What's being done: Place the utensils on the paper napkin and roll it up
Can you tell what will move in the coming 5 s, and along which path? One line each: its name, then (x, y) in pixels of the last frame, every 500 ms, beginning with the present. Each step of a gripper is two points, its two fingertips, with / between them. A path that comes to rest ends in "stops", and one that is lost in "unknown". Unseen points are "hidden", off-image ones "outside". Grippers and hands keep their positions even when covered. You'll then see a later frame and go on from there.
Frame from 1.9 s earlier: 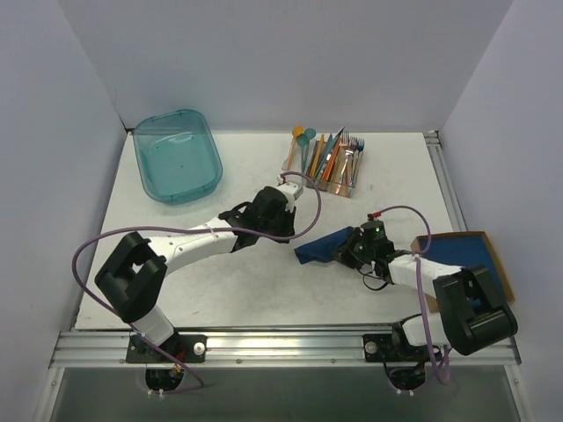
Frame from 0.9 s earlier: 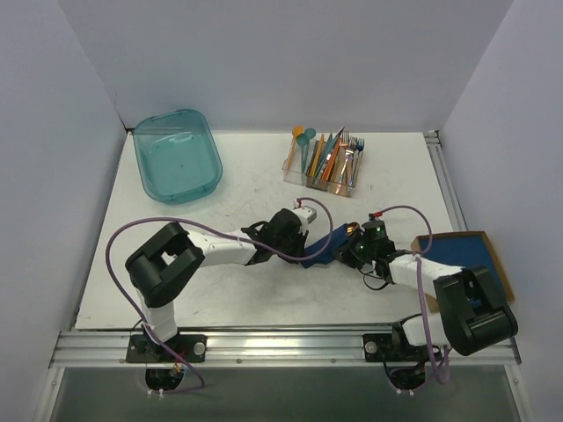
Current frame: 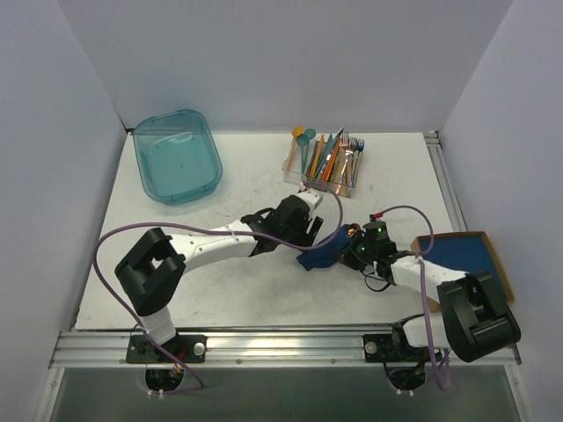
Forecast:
left gripper: (307, 248)/(318, 232) (318, 251)/(334, 233) (323, 260)/(338, 243) (325, 261)/(339, 245) (326, 261)/(339, 246) (326, 261)/(339, 246) (326, 261)/(339, 246) (326, 261)/(338, 245) (309, 255)/(317, 232) (287, 248)/(292, 215) (286, 243)/(282, 213)
right gripper: (340, 258)/(351, 239) (342, 260)/(353, 240) (345, 261)/(354, 241) (351, 255)/(360, 237) (352, 245)/(361, 228) (351, 240)/(358, 224) (350, 239)/(357, 222) (347, 237)/(354, 222) (343, 237)/(351, 221) (341, 236)/(349, 221) (331, 233)/(340, 221)

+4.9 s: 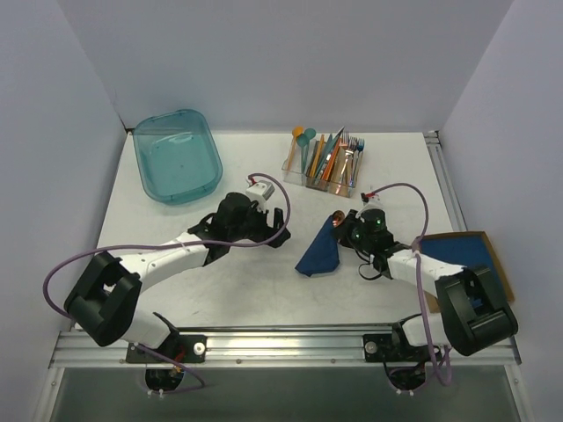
blue napkin roll with copper utensils: (322, 246) (316, 244) (312, 244) (309, 243) (309, 243) (311, 243) (310, 239) (308, 233) (305, 231) stops
left gripper: (283, 243)/(280, 212) (297, 245)/(289, 216) (307, 243)/(298, 219) (312, 241)/(306, 221) (313, 240)/(307, 223) (314, 236)/(310, 226) (312, 229)/(309, 223) (309, 222)/(307, 218) stops
right gripper: (333, 234)/(342, 221) (324, 231)/(330, 223) (317, 229)/(320, 225) (312, 229)/(315, 225) (311, 229)/(314, 224) (311, 229)/(313, 224) (309, 231)/(313, 225) (307, 234)/(312, 226) (307, 239)/(312, 229) (307, 235)/(312, 228) (308, 233)/(310, 228)

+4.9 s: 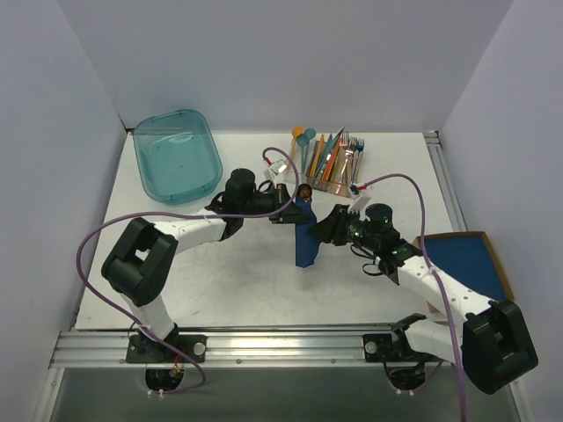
blue napkin roll with copper utensils: (305, 227) (304, 225) (304, 222) (302, 221) (302, 221) (301, 225) (302, 223) (300, 205) (292, 202) stops
right gripper: (308, 233)/(311, 229) (306, 230)/(308, 227) (304, 229)/(305, 225) (302, 228)/(304, 224) (302, 228)/(304, 224) (302, 231)/(304, 228) (303, 230)/(304, 226) (302, 212)/(304, 208) (297, 209)/(299, 205) stops

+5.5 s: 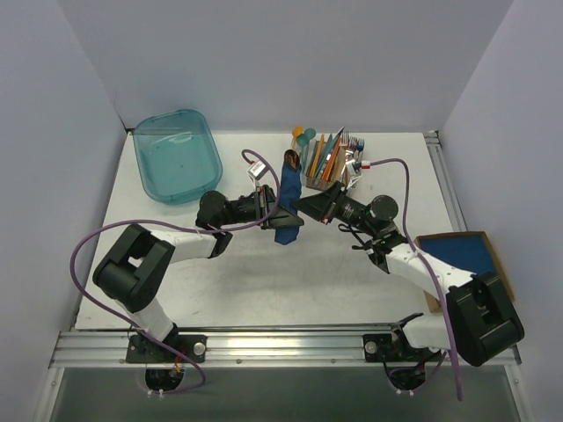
blue napkin roll with copper utensils: (289, 198) (289, 197) (290, 197) (291, 196) (291, 195) (288, 192) (292, 196) (282, 190) (251, 166) (207, 132) (194, 133)
left gripper: (304, 224)/(303, 220) (303, 222)/(302, 217) (302, 221)/(301, 216) (301, 220)/(300, 215) (300, 218)/(299, 214) (298, 216)/(297, 212) (301, 219)/(300, 215) (293, 212)/(292, 208) (263, 186)/(262, 182) (222, 150)/(220, 146) (207, 148)/(206, 144)
right gripper: (292, 205)/(294, 201) (293, 205)/(295, 201) (294, 205)/(296, 201) (296, 204)/(297, 201) (296, 206)/(297, 202) (295, 201)/(297, 197) (290, 191)/(292, 187) (287, 185)/(290, 181) (291, 183)/(294, 180) (292, 187)/(295, 183) (293, 188)/(296, 184)

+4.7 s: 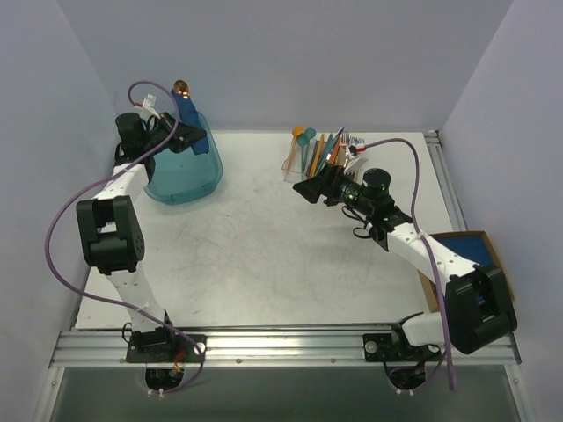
blue napkin roll with copper utensils: (190, 118) (196, 143) (204, 159) (213, 166) (218, 170) (220, 170) (221, 170) (221, 171) (225, 173) (233, 176) (235, 178)
teal plastic bin: (177, 156) (177, 156) (180, 158) (187, 162) (195, 168) (196, 168) (196, 168) (196, 168) (199, 169) (207, 169) (209, 171)
left gripper: (206, 135)/(204, 131) (208, 157)/(206, 152) (214, 173)/(212, 169) (222, 182)/(221, 178) (226, 185)/(227, 179) (222, 185)/(229, 177) (220, 187)/(230, 178) (218, 188)/(230, 180) (222, 192)/(233, 185) (231, 198)/(241, 190) (231, 199)/(243, 191)
right gripper: (293, 188)/(296, 184) (293, 188)/(296, 184) (293, 189)/(296, 184) (292, 189)/(295, 185) (291, 190)/(293, 186) (289, 191)/(292, 186) (289, 191)/(292, 186) (287, 193)/(290, 188) (267, 201)/(272, 194) (247, 198)/(252, 188) (243, 188)/(247, 181)

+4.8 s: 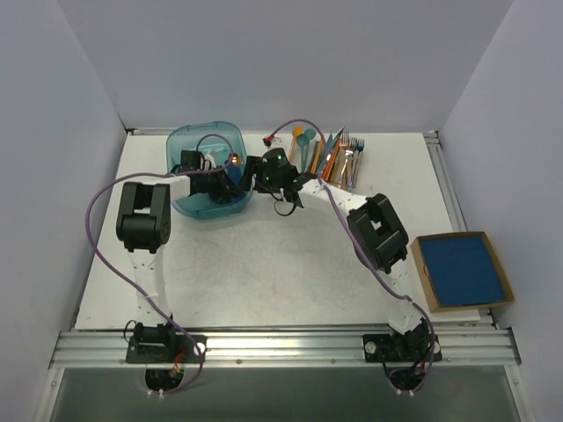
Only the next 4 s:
left gripper: (231, 200)/(244, 193) (230, 197)/(243, 189) (229, 194)/(243, 187) (225, 192)/(242, 185) (219, 190)/(240, 183) (215, 189)/(237, 183) (209, 189)/(234, 183) (209, 185)/(218, 171) (209, 181)/(198, 155)
right gripper: (242, 188)/(246, 180) (245, 189)/(248, 182) (246, 190)/(247, 184) (245, 190)/(247, 184) (245, 190)/(247, 184) (245, 190)/(247, 184) (245, 190)/(247, 184) (256, 191)/(254, 182) (269, 193)/(264, 179)

